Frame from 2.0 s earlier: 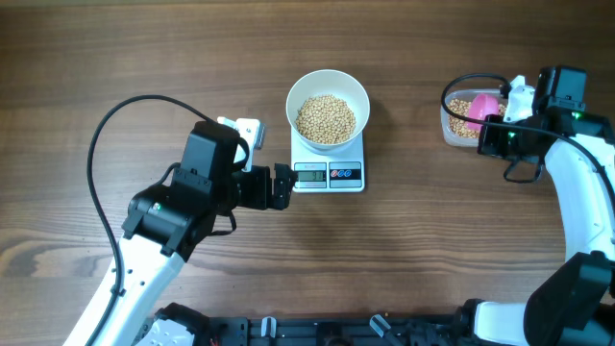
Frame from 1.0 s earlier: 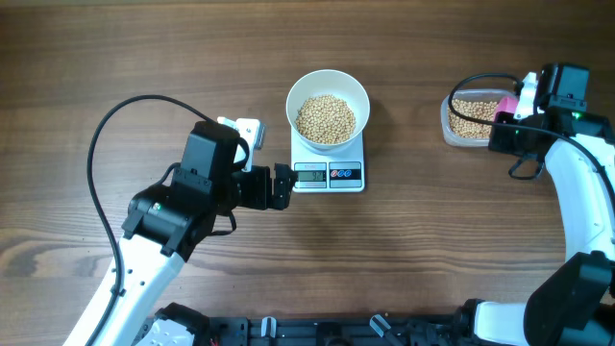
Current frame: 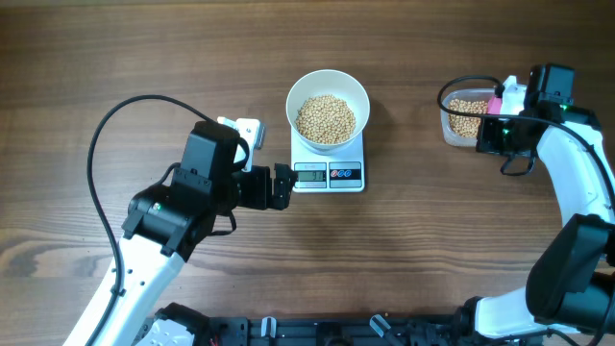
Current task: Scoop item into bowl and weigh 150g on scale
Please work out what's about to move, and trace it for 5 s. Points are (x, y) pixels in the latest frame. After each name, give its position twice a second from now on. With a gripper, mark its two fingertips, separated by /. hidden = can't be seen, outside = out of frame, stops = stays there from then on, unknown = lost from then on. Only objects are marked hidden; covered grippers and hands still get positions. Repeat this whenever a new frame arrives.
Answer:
pink scoop: (493, 112) (488, 115) (483, 118) (486, 115) (483, 118) (484, 113) (479, 104) (472, 94) (464, 84) (431, 88) (391, 95)
robot's right gripper: (484, 140)/(484, 140) (477, 143)/(477, 143) (477, 144)/(477, 144) (488, 140)/(488, 140) (485, 143)/(486, 143) (485, 140)/(485, 140) (499, 135)/(499, 135) (499, 125)/(500, 125) (481, 116)/(481, 117) (409, 121)/(409, 121) (373, 125)/(373, 126)

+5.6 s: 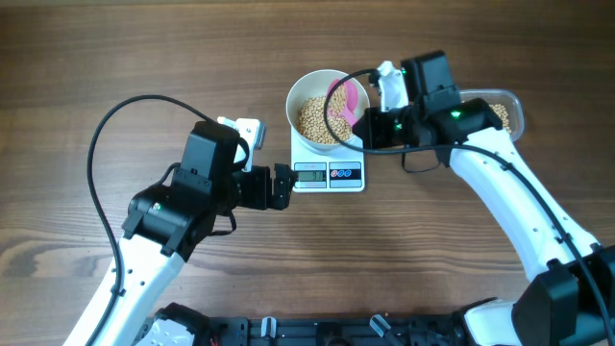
pink scoop: (344, 104) (344, 99) (345, 94) (340, 90) (332, 87) (359, 75) (428, 47) (483, 80) (496, 106) (493, 113) (490, 114)
robot's right gripper: (356, 128)/(356, 128) (354, 121)/(354, 121) (361, 123)/(362, 123) (366, 117)/(366, 117) (358, 114)/(358, 114) (354, 108)/(354, 108) (426, 82)/(426, 82) (512, 117)/(513, 117) (495, 132)/(496, 132) (494, 140)/(494, 140) (497, 140)/(497, 140)

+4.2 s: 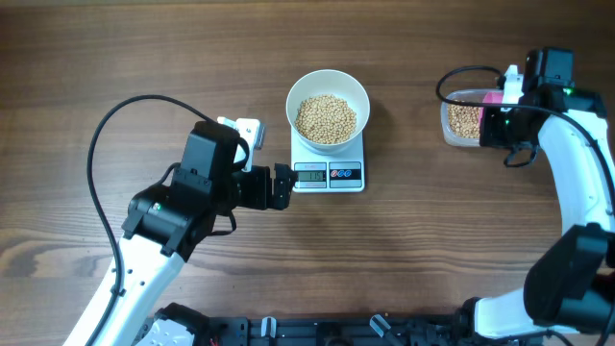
pink scoop: (491, 111) (494, 114) (488, 114) (484, 115) (480, 116) (476, 116) (472, 119) (471, 120) (473, 119) (472, 117) (476, 115)
robot's right gripper: (491, 136)/(492, 136) (497, 140)/(498, 140) (492, 139)/(492, 139) (491, 145)/(491, 145) (475, 141)/(476, 141) (470, 141)/(471, 141) (466, 146)/(466, 146) (468, 146)/(468, 146) (476, 143)/(477, 143) stops

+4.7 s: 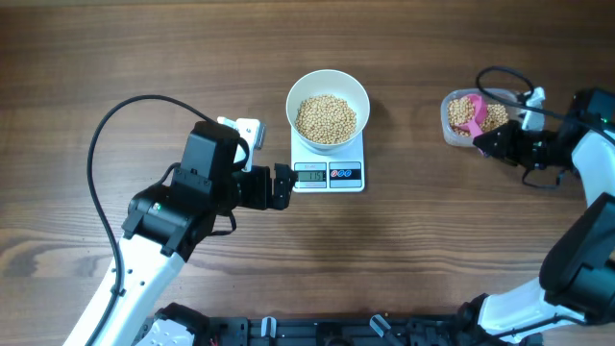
pink scoop: (472, 116) (479, 114) (486, 111) (493, 109) (461, 104) (428, 99) (370, 96) (345, 95) (338, 92) stops
robot's right gripper: (476, 142)/(476, 142) (485, 137)/(485, 138) (499, 143)/(499, 144) (497, 139)/(498, 140) (495, 134)/(495, 134) (446, 130)/(446, 130) (390, 123)/(390, 123) (362, 120)/(362, 120) (354, 124)/(354, 124) (355, 121)/(355, 121) (350, 120)/(351, 120)

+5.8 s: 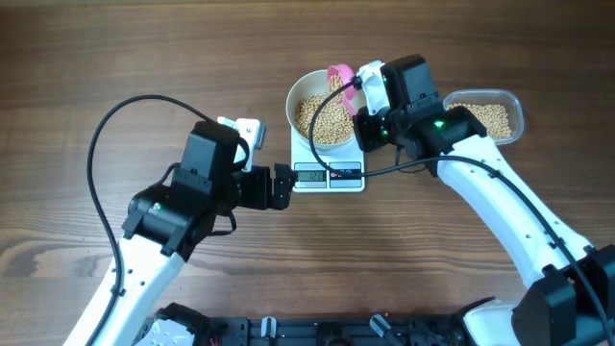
pink scoop: (343, 88) (348, 94) (348, 92) (348, 90) (348, 88) (347, 89) (344, 90) (341, 91) (355, 82) (379, 65) (403, 49)
robot's right gripper: (359, 120)/(359, 120) (364, 125)/(364, 125) (367, 123)/(367, 123) (366, 121)/(367, 120) (366, 119)/(366, 119) (366, 119)/(366, 119) (366, 119)/(366, 119) (367, 119)/(367, 119) (357, 123)/(357, 123) (356, 123)/(357, 123) (414, 85)/(414, 85)

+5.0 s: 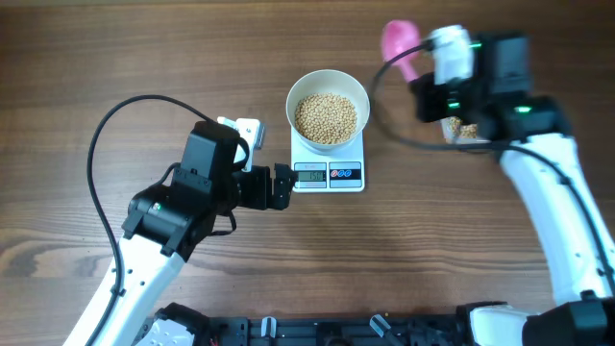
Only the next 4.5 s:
pink scoop: (403, 49) (423, 48) (442, 46) (462, 45) (464, 44) (465, 42) (484, 74) hidden hidden (460, 124)
robot's right gripper: (414, 85)/(414, 85) (444, 81)/(444, 81) (459, 79)/(459, 79) (462, 79)/(462, 79) (462, 77)/(463, 77) (466, 77)/(467, 77) (475, 102)/(475, 102) (481, 116)/(481, 117) (478, 123)/(478, 123) (466, 111)/(485, 138)

